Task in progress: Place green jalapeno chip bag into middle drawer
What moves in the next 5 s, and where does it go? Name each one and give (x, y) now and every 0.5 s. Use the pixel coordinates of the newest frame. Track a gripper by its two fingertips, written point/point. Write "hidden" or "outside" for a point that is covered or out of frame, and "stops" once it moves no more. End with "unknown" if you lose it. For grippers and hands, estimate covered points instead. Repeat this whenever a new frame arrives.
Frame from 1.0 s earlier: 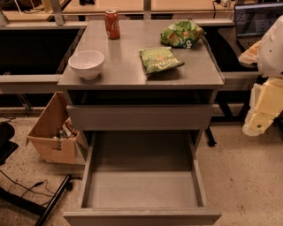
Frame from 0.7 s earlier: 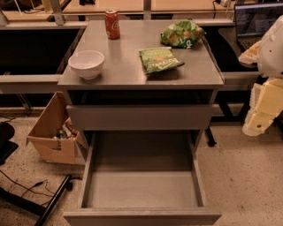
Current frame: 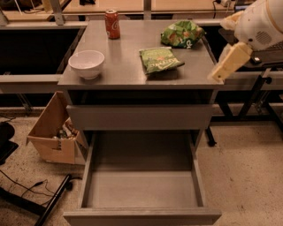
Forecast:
green jalapeno chip bag: (160, 60) (160, 60) (160, 60) (160, 60) (160, 60) (160, 60) (161, 58) (165, 52) (168, 47) (192, 42) (215, 54)
robot gripper with yellow fingers: (215, 81)/(210, 77) (193, 68)/(190, 64) (170, 55)/(170, 50) (158, 58)/(158, 52) (146, 60)/(146, 54) (147, 67)/(147, 60) (151, 64)/(151, 60) (157, 58)/(156, 55) (163, 53)/(162, 49) (188, 50)/(186, 46) (212, 62)/(210, 58)

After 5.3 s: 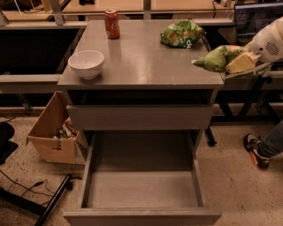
green jalapeno chip bag: (230, 61) (234, 77) (237, 94) (223, 108) (203, 136) (180, 157) (162, 166) (162, 168) (162, 168) (164, 179) (168, 184)
robot gripper with yellow fingers: (228, 70)/(226, 65) (231, 85)/(229, 81) (234, 100)/(232, 96) (221, 115)/(219, 111) (202, 143)/(199, 139) (179, 163)/(177, 160) (161, 173)/(160, 169) (161, 174)/(160, 170) (161, 174)/(160, 171) (159, 179)/(157, 173) (161, 184)/(158, 177)

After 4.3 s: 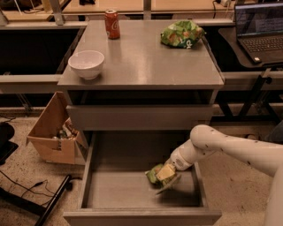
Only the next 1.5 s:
green jalapeno chip bag: (163, 177) (167, 182) stops
robot gripper with yellow fingers: (158, 178)/(157, 172) (160, 183)/(158, 175) (170, 183)/(167, 177) (179, 183)/(175, 177)

